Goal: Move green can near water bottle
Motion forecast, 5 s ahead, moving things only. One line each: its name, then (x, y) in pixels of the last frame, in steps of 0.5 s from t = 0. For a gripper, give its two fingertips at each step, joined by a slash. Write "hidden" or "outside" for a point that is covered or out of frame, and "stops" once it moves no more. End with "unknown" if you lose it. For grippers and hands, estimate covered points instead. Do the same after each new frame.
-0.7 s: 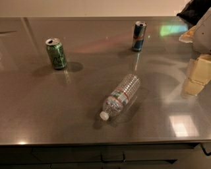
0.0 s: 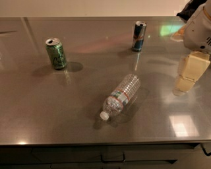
robot gripper with beige fingers: (179, 94)/(176, 89) (155, 84)/(152, 81) (131, 75)/(128, 73) (108, 72)/(106, 68) (95, 68)/(94, 65) (84, 65)/(85, 61) (73, 64)/(75, 58) (61, 63)/(64, 56) (53, 63)/(57, 55) (48, 63)/(52, 55) (48, 61)/(52, 53)

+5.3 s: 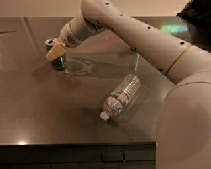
green can: (56, 54) (58, 52) (61, 49) (70, 46) (81, 48) (92, 50) (102, 54) (109, 60) (113, 65) (114, 68) (113, 69)
robot gripper with beige fingers: (48, 58)/(53, 51) (51, 55)/(55, 49) (54, 52)/(58, 46) (63, 49)/(68, 43) (75, 51)/(79, 43) (86, 54)/(91, 46) (96, 58)/(100, 50) (103, 64)/(107, 55) (107, 70)/(112, 60) (108, 72)/(112, 63) (107, 73)/(111, 63)

